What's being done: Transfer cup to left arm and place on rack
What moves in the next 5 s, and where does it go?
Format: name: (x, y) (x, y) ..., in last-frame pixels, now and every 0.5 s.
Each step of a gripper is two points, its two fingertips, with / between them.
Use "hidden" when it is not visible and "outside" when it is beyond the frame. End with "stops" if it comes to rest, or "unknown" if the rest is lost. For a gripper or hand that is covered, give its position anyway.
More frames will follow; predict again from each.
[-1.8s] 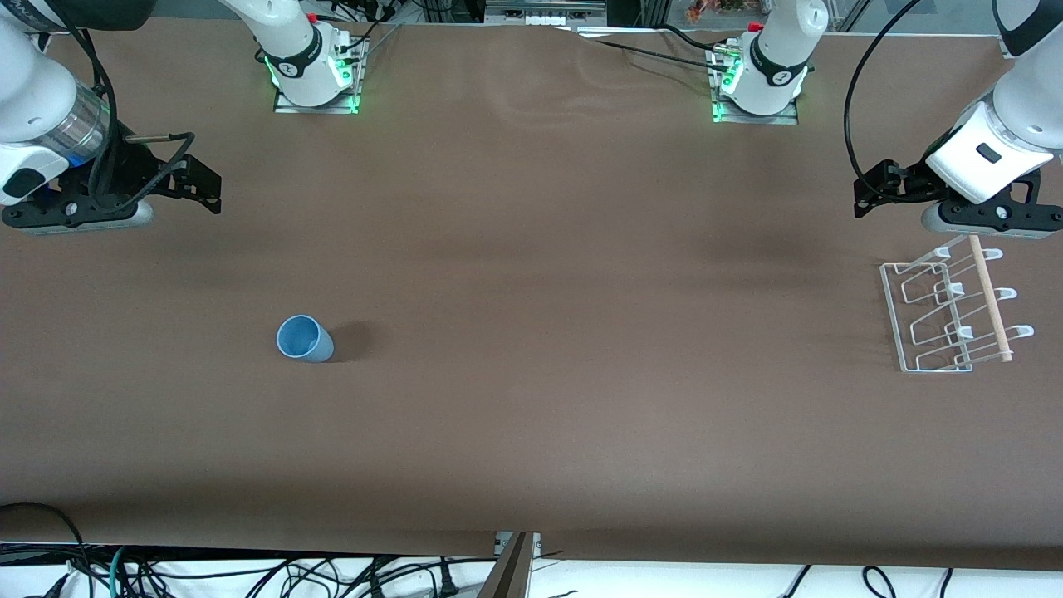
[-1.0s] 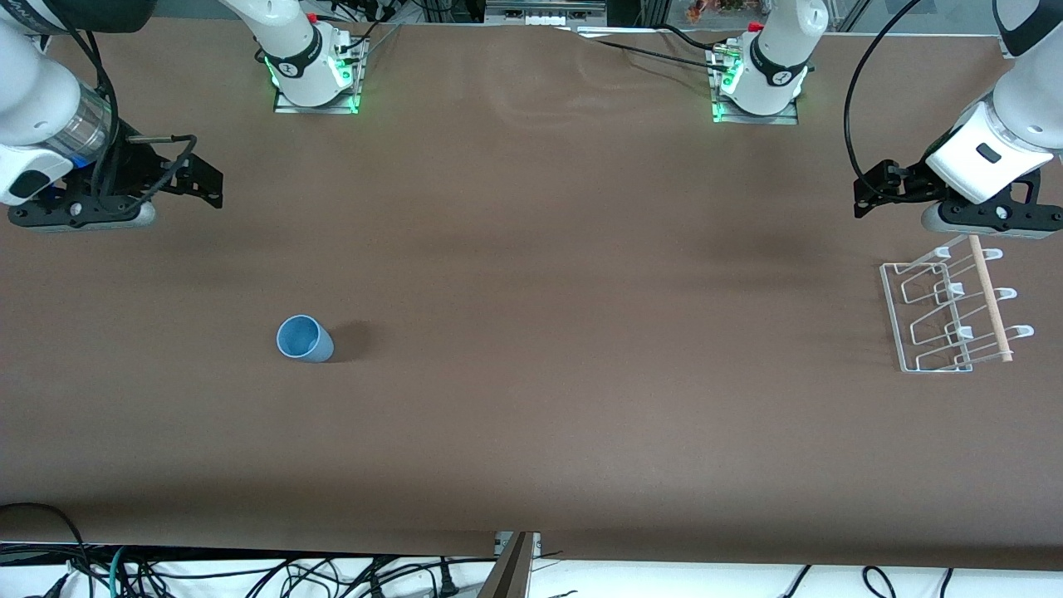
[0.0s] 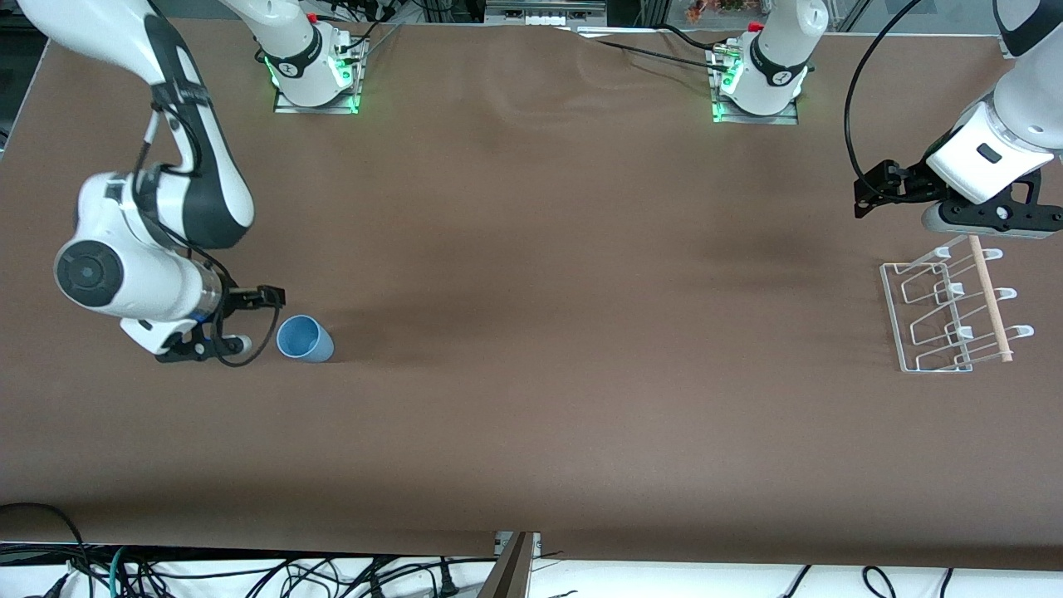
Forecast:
blue cup: (304, 339) (304, 339) (305, 339) (315, 341) (400, 327) (499, 296) (574, 257) (611, 227) (625, 214) stops
robot's left gripper: (859, 212)/(924, 217) (859, 212)/(924, 217) (859, 212)/(924, 217) (858, 210)/(922, 215) (834, 194)/(894, 202) (768, 179)/(822, 195) (717, 190)/(755, 229) (667, 196)/(687, 255) (624, 181)/(633, 245) (623, 193)/(629, 244) (621, 192)/(626, 242)
robot's right gripper: (227, 307)/(276, 302) (243, 333)/(290, 328) (272, 343)/(302, 340) (309, 345)/(311, 345) (378, 325)/(380, 326) (497, 283)/(498, 285) (577, 245)/(579, 247) (611, 213)/(613, 215) (622, 205)/(624, 206) (628, 203)/(630, 205) (622, 205)/(631, 215)

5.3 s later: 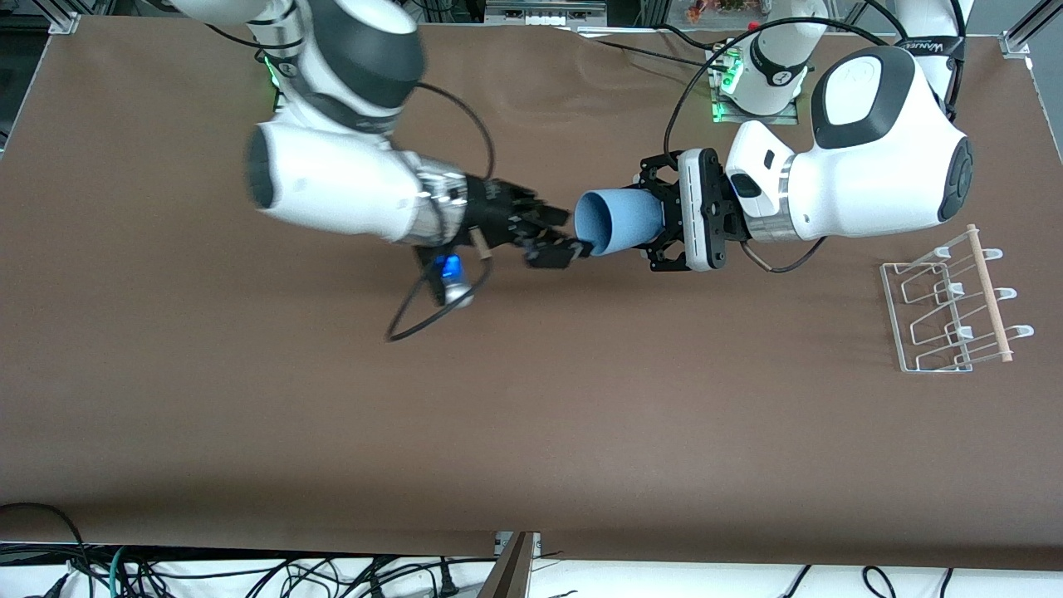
blue cup: (620, 219) (621, 219) (689, 226) (789, 243) hidden hidden hidden hidden hidden hidden hidden
robot's left gripper: (621, 194)/(626, 242) (620, 194)/(625, 240) (682, 195)/(685, 239) (790, 212)/(800, 250) (930, 228)/(955, 262) (1046, 241)/outside (1041, 279)/outside (1027, 291)/(1047, 328) (1016, 295)/(1037, 331) (1010, 298)/(1031, 332) (998, 292)/(1028, 340)
robot's right gripper: (571, 220)/(592, 247) (408, 234)/(433, 272) (233, 245)/(262, 277) (181, 253)/(226, 277) (172, 224)/(224, 238) (135, 225)/(192, 231) (132, 227)/(192, 226) (124, 227)/(187, 226) (126, 229)/(189, 227) (124, 218)/(187, 217) (124, 217)/(187, 216)

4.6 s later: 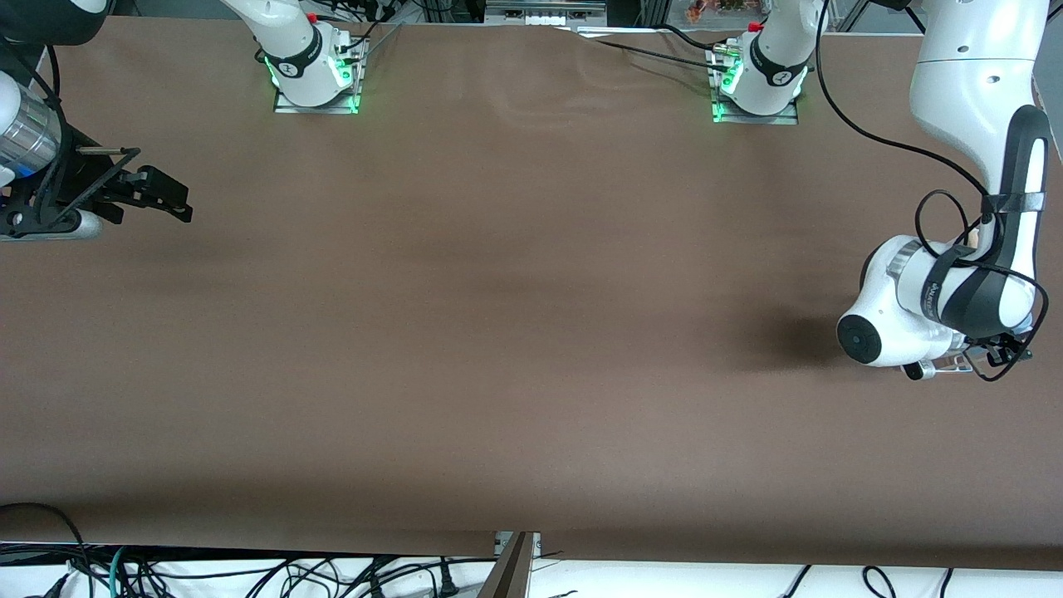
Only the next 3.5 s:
robot's left gripper: (1009, 298)/(1031, 332) (997, 292)/(1027, 340) (969, 279)/(1010, 321) (915, 264)/(971, 296) (877, 252)/(940, 281) (899, 237)/(966, 244) (895, 235)/(960, 240) (892, 234)/(957, 239)

